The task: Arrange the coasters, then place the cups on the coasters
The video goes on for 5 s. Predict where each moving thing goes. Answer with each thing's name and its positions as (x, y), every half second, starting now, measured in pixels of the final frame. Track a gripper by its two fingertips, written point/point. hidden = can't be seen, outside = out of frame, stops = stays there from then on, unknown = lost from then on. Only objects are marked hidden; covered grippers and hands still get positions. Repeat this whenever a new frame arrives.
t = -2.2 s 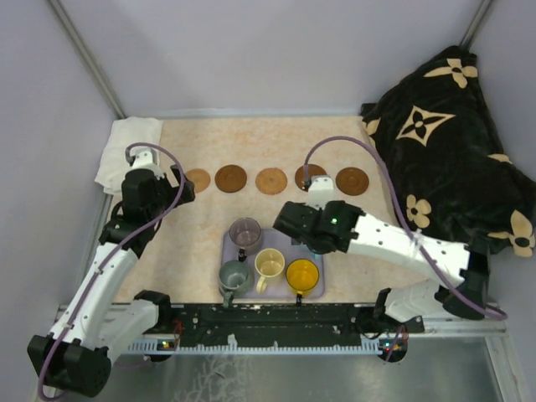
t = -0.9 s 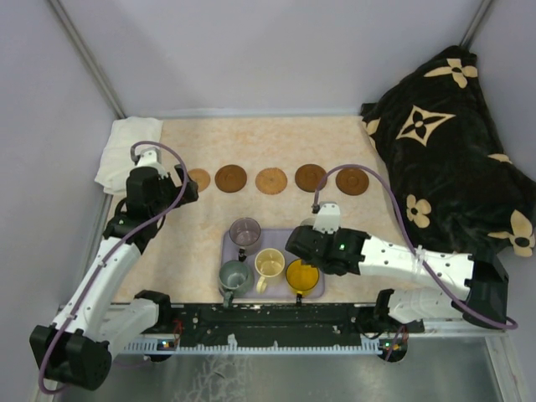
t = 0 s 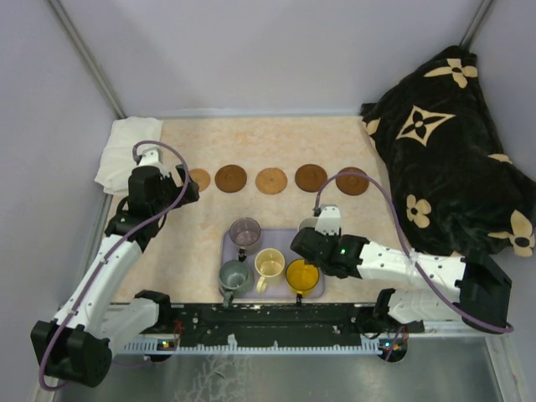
light blue mug: (313, 235) (313, 234) (315, 233) (315, 224) hidden hidden (357, 164) (355, 167) stops
robot's right gripper: (311, 251)/(324, 251) (309, 248)/(322, 248) (314, 248)/(317, 248) (315, 242)/(318, 242) (327, 207)/(330, 207) (349, 176)/(352, 176) (355, 174)/(358, 174) (354, 178)/(357, 178) stops

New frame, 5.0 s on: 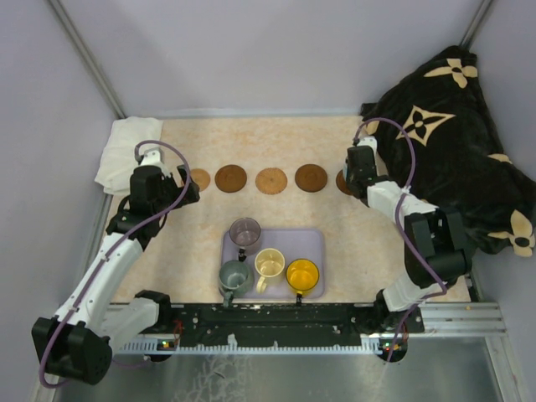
robot's left gripper: (170, 194)/(197, 186) (170, 194)/(197, 187) (170, 193)/(197, 186) (170, 193)/(197, 186) (169, 193)/(196, 186) (169, 193)/(196, 186) (169, 193)/(196, 186) (169, 193)/(196, 186) (173, 193)/(200, 187) (187, 197)/(214, 194) (187, 200)/(215, 197)
robot's right gripper: (355, 181)/(358, 181) (354, 181)/(358, 182) (351, 178)/(363, 179) (354, 181)/(367, 182) (355, 183)/(368, 185) (357, 187)/(368, 188) (352, 186)/(366, 188) (353, 185)/(370, 188) (342, 210)/(356, 213) (315, 265)/(330, 263) (298, 291)/(316, 285)

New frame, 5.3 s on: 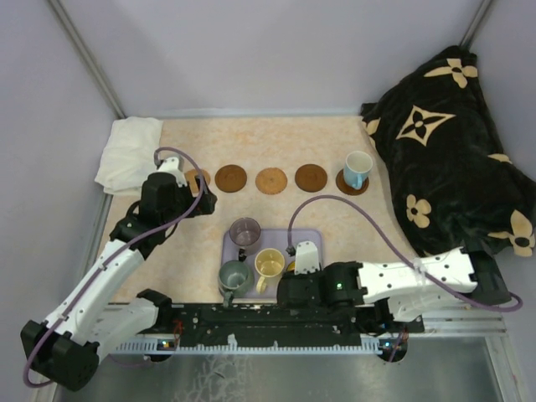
amber yellow mug: (302, 277) (302, 277) (302, 277) (302, 277) (302, 275) (302, 273) (312, 265) (319, 222) (313, 183) (312, 163) hidden
robot's right gripper: (291, 301)/(306, 296) (279, 314)/(293, 310) (295, 306)/(312, 304) (294, 296)/(311, 295) (299, 293)/(306, 293) (301, 292)/(305, 291) (308, 285)/(312, 285) (319, 247)/(323, 247) (317, 194)/(321, 193) (314, 173)/(318, 172) (308, 178)/(312, 178)

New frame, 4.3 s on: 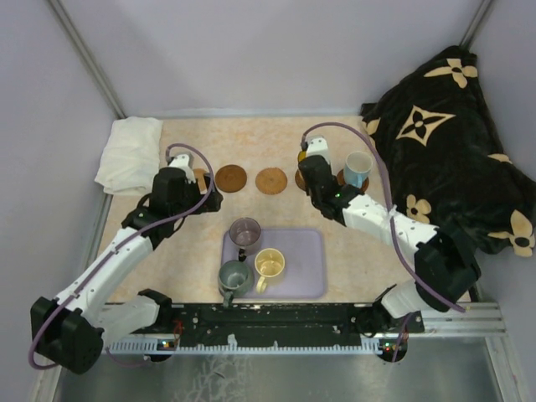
robot's right gripper: (314, 178)/(318, 177) (309, 177)/(313, 177) (310, 175)/(313, 175) (311, 176)/(314, 176) (312, 177)/(315, 176) (311, 178)/(314, 178) (311, 179)/(315, 179) (312, 179)/(316, 179) (312, 179)/(315, 179) (308, 181)/(316, 181) (302, 181)/(322, 181)

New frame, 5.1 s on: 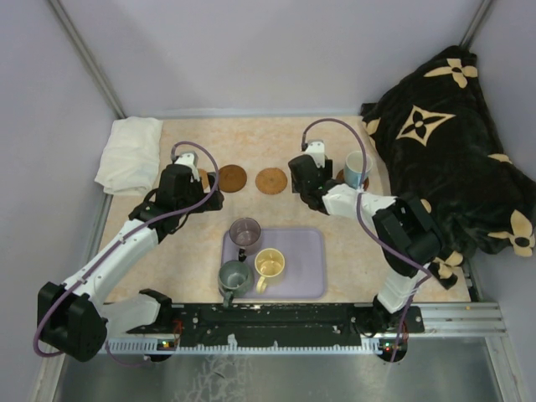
robot's left gripper: (196, 199)/(223, 197) (195, 198)/(223, 196) (204, 202)/(232, 203) (218, 215)/(245, 223) (219, 212)/(246, 221) (229, 229)/(249, 238) (252, 264)/(266, 278) (253, 278)/(265, 287) (255, 278)/(265, 284) (257, 280)/(265, 285) (261, 282)/(265, 284)
robot's right gripper: (301, 181)/(322, 181) (306, 166)/(329, 168) (308, 192)/(331, 193) (313, 204)/(336, 206) (311, 198)/(335, 200) (309, 200)/(333, 201) (309, 201)/(333, 203) (312, 204)/(336, 206) (317, 204)/(341, 206) stops

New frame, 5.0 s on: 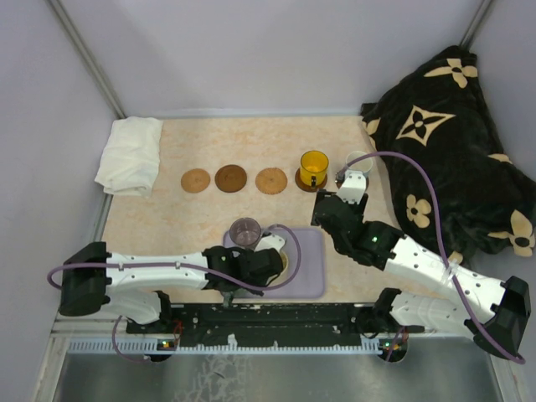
cream mug: (273, 266) (277, 260) (285, 235) (276, 206) hidden hidden (265, 168) stops
robot's left gripper: (262, 282)/(265, 284) (263, 275)/(267, 278) (275, 251)/(278, 253) (262, 204)/(266, 205) (260, 181)/(265, 182) (266, 179)/(269, 179) (264, 183)/(268, 183) (264, 180)/(268, 180) (265, 183)/(269, 183) stops
robot's right gripper: (319, 206)/(343, 208) (319, 207)/(343, 209) (320, 208)/(344, 210) (322, 210)/(346, 213) (341, 205)/(364, 210) (363, 191)/(391, 201) (362, 187)/(391, 197) (360, 187)/(389, 197) (359, 187)/(388, 197) stops

